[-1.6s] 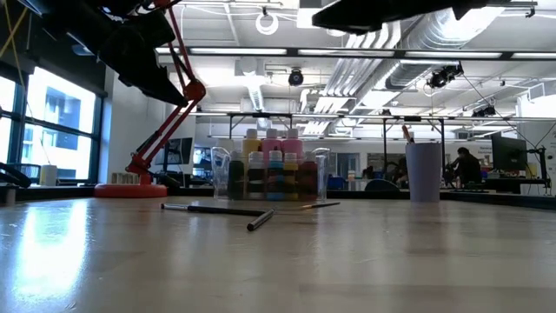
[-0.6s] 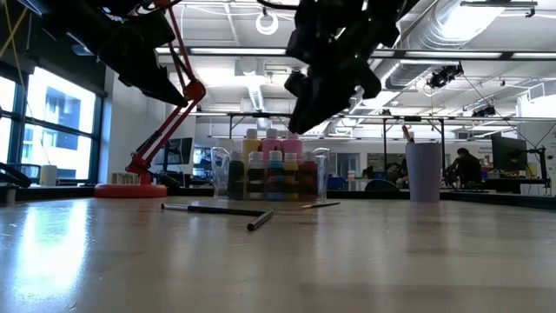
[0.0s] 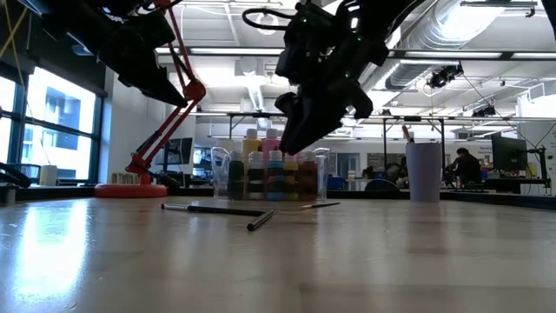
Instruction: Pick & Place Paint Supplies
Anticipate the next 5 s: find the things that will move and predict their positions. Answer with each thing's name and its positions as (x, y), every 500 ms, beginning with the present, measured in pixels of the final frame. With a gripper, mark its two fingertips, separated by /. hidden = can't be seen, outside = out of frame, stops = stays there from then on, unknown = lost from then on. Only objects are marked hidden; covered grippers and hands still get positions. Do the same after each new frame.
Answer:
robot's right gripper: (287, 151)/(281, 150) (290, 165)/(283, 165) (301, 167)/(292, 166) (306, 210)/(297, 209) (302, 211)/(301, 211) (302, 205)/(302, 205) (299, 154)/(299, 154) (312, 190)/(312, 190) (310, 192)/(300, 189) (312, 210)/(302, 206) (319, 221)/(318, 221)

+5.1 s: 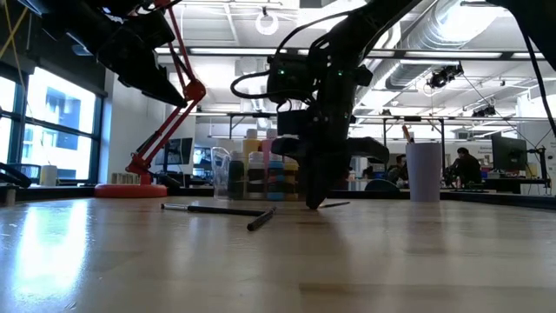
robot's right gripper: (319, 222)/(319, 222) (303, 187)/(303, 187) (300, 163)/(300, 163) (304, 179)/(304, 179) (304, 180)/(304, 180) (310, 182)/(310, 182) (284, 163)/(284, 163) (306, 171)/(306, 171) (301, 182)/(299, 182) (305, 197)/(298, 196) (308, 211)/(303, 211)

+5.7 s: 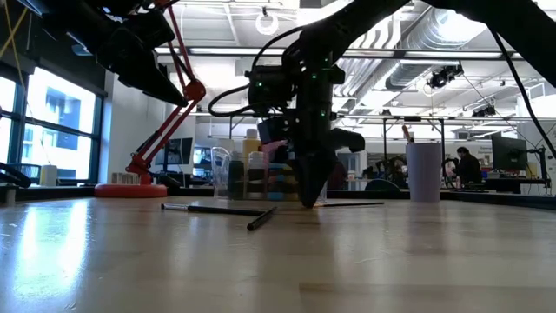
thin black paintbrush: (347, 204) (335, 164) (342, 105) (361, 75) (390, 83) (410, 94) (415, 111) (415, 131) (415, 132) (420, 156) (421, 159)
robot's left gripper: (187, 106)/(182, 102) (187, 105)/(182, 102) (183, 109)/(177, 106) (178, 114)/(172, 110) stops
robot's right gripper: (307, 206)/(307, 206) (297, 157)/(297, 157) (304, 89)/(304, 89) (328, 58)/(328, 58) (366, 61)/(366, 61) (400, 62)/(400, 62) (404, 81)/(404, 81) (405, 103)/(405, 103) (405, 106)/(405, 106) (401, 102)/(410, 99) (381, 40)/(390, 41)

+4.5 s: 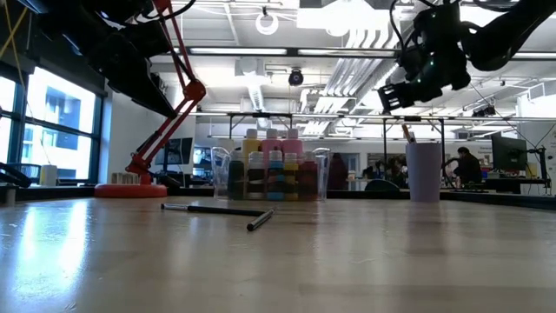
robot's left gripper: (175, 117)/(169, 113) (175, 117)/(169, 113) (175, 117)/(169, 113) (175, 117)/(169, 113) (175, 117)/(170, 112) (174, 118)/(169, 112) (180, 109)/(172, 102) (199, 93)/(190, 84) (202, 148)/(185, 144) (179, 181)/(159, 176) (170, 210)/(148, 212)
robot's right gripper: (401, 102)/(410, 99) (381, 40)/(390, 41) (369, 1)/(373, 6) (355, 24)/(356, 26) (357, 47)/(357, 48) (351, 68)/(351, 69) (346, 70)/(345, 70) stops

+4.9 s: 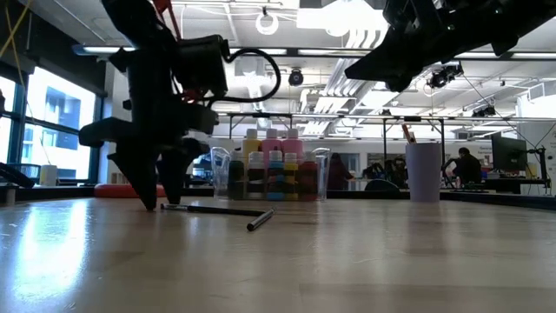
thick black and silver paintbrush: (215, 210) (215, 210) (226, 206) (238, 186) (252, 155) (270, 131) (273, 122) stops
black pen-like tool with silver tip: (261, 220) (261, 220) (286, 220) (336, 223) (356, 225) stops
robot's left gripper: (171, 207)/(149, 209) (171, 211)/(152, 213) (167, 212)/(166, 212) (181, 191)/(181, 191) (212, 142)/(212, 142) (232, 133)/(232, 133) (229, 131)/(229, 131) (230, 128)/(230, 128) (232, 123)/(232, 123) (227, 121)/(227, 121) (227, 115)/(227, 115)
robot's right gripper: (345, 73)/(345, 73) (345, 72)/(345, 73) (345, 72)/(345, 73) (345, 72)/(345, 73) (343, 62)/(343, 63) (337, 63)/(337, 63) (287, 94)/(287, 93) (280, 107)/(283, 98) (263, 113)/(265, 103) (252, 119)/(256, 106) (254, 122)/(256, 114)

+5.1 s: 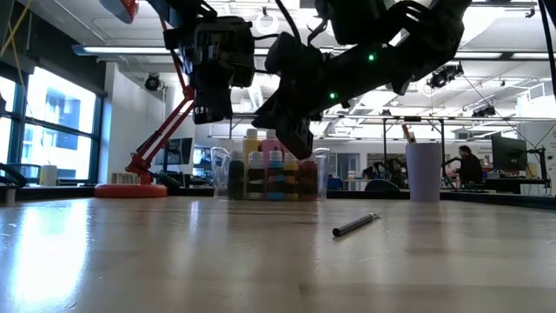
thick black and silver paintbrush: (273, 119) (280, 123) (281, 123) (308, 123) (337, 115) (366, 91) (396, 68) (387, 57) (370, 37) (349, 33) (328, 32)
robot's left gripper: (227, 118)/(227, 118) (228, 119)/(228, 119) (233, 122)/(233, 114) (222, 101)/(221, 86) (213, 88)/(210, 75) (197, 37)/(193, 28) (173, 59)/(169, 49) (181, 60)/(178, 51) (250, 18)/(250, 8) (284, 3)/outside (284, 2)/outside
robot's right gripper: (253, 120)/(255, 114) (254, 119)/(254, 118) (255, 118)/(255, 118) (276, 121)/(276, 120) (302, 111)/(302, 110) (331, 80)/(332, 80) (386, 41)/(386, 41) (377, 40)/(377, 41) (359, 10)/(359, 11) (321, 7)/(321, 8) (305, 2)/(305, 2)

